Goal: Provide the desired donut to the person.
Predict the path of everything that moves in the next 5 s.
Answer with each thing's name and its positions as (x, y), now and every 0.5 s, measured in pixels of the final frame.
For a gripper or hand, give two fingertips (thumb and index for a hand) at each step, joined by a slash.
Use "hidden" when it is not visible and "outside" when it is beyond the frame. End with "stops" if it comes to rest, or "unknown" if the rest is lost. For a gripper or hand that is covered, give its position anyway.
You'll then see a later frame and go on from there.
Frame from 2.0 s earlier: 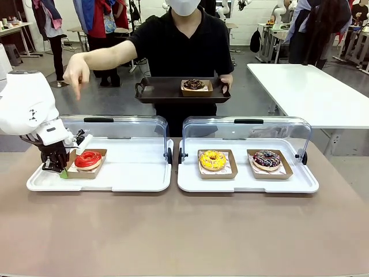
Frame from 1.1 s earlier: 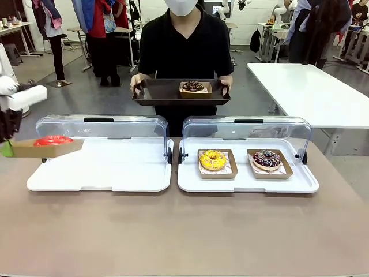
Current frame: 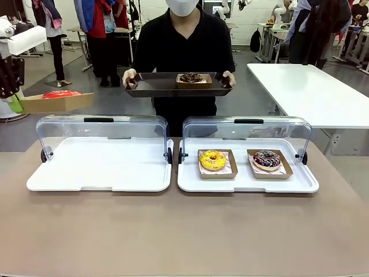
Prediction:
red glazed donut in a paper box: (57, 102) (57, 103) (59, 99) (67, 96) (96, 97) (125, 99) (142, 101) (142, 103) stops
chocolate donut in a paper box: (194, 81) (193, 99) (192, 101) stops
black serving tray with handles: (178, 85) (174, 101) (173, 103) stops
human hand on the left: (132, 77)/(127, 87) (121, 88)/(116, 100) (120, 91)/(115, 102) (119, 93)/(115, 104) stops
human hand on the right: (224, 76)/(229, 86) (227, 89)/(229, 104) (227, 90)/(229, 106) (228, 91)/(230, 108) (228, 90)/(230, 108) (229, 90)/(230, 107) (229, 90)/(231, 108) (229, 90)/(230, 108) (228, 91)/(230, 109) stops
robot's left gripper: (20, 112)/(21, 112) (20, 113)/(20, 113) (20, 114)/(20, 113) (32, 95)/(32, 95) (103, 81)/(103, 81) (117, 100)/(117, 100) (122, 108)/(122, 108) (123, 109)/(123, 109) (120, 111)/(128, 100) (121, 110)/(128, 100) (119, 109)/(129, 96)

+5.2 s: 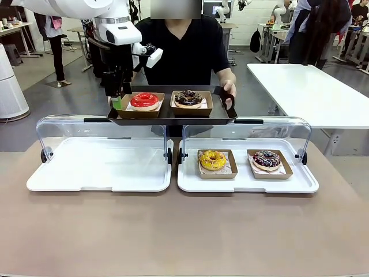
red glazed donut in a paper box: (141, 105) (142, 104) (148, 97) (174, 90) (218, 87) (257, 88) (296, 89) (314, 96) (323, 103) stops
chocolate donut in a paper box: (191, 103) (193, 102) (197, 95) (215, 89) (247, 84) (267, 82) (287, 80) (297, 86) (307, 92) stops
black serving tray with handles: (172, 106) (174, 105) (179, 99) (200, 93) (235, 89) (262, 88) (289, 87) (302, 92) (311, 99) stops
human hand on the left: (119, 93)/(114, 105) (118, 93)/(115, 104) (124, 88)/(121, 98) (150, 85)/(149, 95) (193, 82)/(195, 92) (241, 87)/(241, 96) (288, 93)/(287, 99) (313, 104)/(309, 110) (323, 110)/(319, 117) stops
human hand on the right: (225, 89)/(228, 107) (226, 88)/(228, 105) (228, 84)/(231, 99) (238, 79)/(243, 92) (253, 75)/(261, 84) (263, 74)/(265, 80) (273, 72)/(269, 77) (281, 78)/(276, 82) (290, 84)/(284, 87) stops
robot's left gripper: (118, 108)/(128, 95) (51, 99)/(70, 84) outside/(20, 110) (3, 132)/(27, 114) (14, 124)/(35, 107) outside/(19, 88) outside/(7, 110) stops

